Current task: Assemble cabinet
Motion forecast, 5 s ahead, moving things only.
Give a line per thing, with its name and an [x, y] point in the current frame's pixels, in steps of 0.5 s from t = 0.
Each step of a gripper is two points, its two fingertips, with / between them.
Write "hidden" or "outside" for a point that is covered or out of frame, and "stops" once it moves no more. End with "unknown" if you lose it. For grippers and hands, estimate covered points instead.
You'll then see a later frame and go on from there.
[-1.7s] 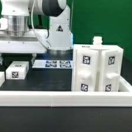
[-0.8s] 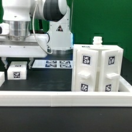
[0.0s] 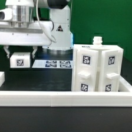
white cabinet top block: [21, 60] [37, 49] [48, 42] [55, 39] [79, 31] [93, 26] [95, 30] [98, 31] [101, 31] [101, 31] [101, 32]
gripper: [12, 57]/[29, 58] [35, 40]/[53, 40] [38, 42]/[56, 41] [50, 36]/[69, 35] [85, 23]/[106, 23] [84, 24]/[105, 24] [84, 28]/[106, 28] [85, 29]/[107, 29] [90, 29]/[112, 29] [87, 29]/[110, 29] [85, 30]/[107, 29]

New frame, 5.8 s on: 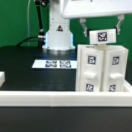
white cabinet top block: [103, 37] [103, 36] [102, 36] [102, 37] [104, 37] [107, 37] [108, 37] [108, 37] [107, 37] stops
white cabinet body with two doors: [101, 71] [101, 71] [101, 71] [102, 71] [103, 71] [105, 71] [105, 70] [106, 70] [104, 71] stops
gripper: [90, 36]/[113, 34] [90, 36]/[113, 34] [90, 36]/[113, 34] [92, 36]/[113, 34] [97, 36]/[112, 34] [104, 36]/[109, 35] [112, 36]/[105, 36] [116, 35]/[107, 36] [115, 29]/[106, 28] [112, 28]/[109, 26] [106, 27]/[126, 21]

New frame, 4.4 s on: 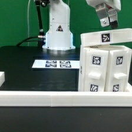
gripper: [114, 28]/[107, 26] [107, 27]/[125, 21] [101, 28]/[131, 20] [99, 27]/[131, 22] [100, 26]/[124, 24] [107, 28]/[116, 29] [112, 28]/[112, 30] [107, 35]/[109, 36] [108, 34]/[109, 35] [104, 34]/[112, 35] [99, 35]/[116, 35]

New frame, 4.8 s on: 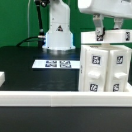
white cabinet top block: [106, 37] [106, 37] [106, 37] [107, 37] [108, 37] [109, 38] [107, 39] [106, 40] stops
gripper: [101, 34]/[114, 35] [97, 35]/[118, 35] [95, 35]/[118, 35] [98, 36]/[116, 34] [100, 37]/[109, 35] [107, 36]/[103, 36] [111, 35]/[105, 35] [113, 33]/[106, 32] [114, 33]/[110, 32] [112, 32]/[117, 28] [112, 32]/[120, 29]

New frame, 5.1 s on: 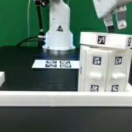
white cabinet top block: [106, 40] [106, 40] [105, 40] [105, 40] [105, 41] [105, 41] [105, 41] [104, 41] [104, 41] [100, 41] [99, 41]
white cabinet body with two doors: [104, 71] [104, 71] [103, 71] [103, 71] [103, 71] [103, 71] [103, 71] [102, 71] [101, 71] [99, 71] [98, 71]
gripper: [110, 32]/[122, 28] [108, 31]/outside [104, 32]/outside [100, 32]/[131, 28] [93, 32]/[115, 29] [90, 36]/[108, 33] [88, 39]/[107, 36] [91, 39]/[105, 36] [88, 38]/[108, 36] [88, 38]/[111, 37] [93, 39]/[112, 37]

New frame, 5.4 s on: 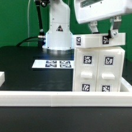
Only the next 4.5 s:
white cabinet top block: [99, 40] [101, 40] [104, 40] [105, 41] stops
white cabinet body with two doors: [98, 71] [99, 71] [103, 70] [104, 70] stops
gripper: [98, 38]/[111, 37] [106, 38]/[107, 38] [114, 37]/[106, 39] [117, 37]/[109, 39] [120, 30]/[110, 30] [120, 27]/[113, 26] [111, 29]/[129, 24] [105, 30]/outside [104, 29]/outside [105, 29]/[131, 28]

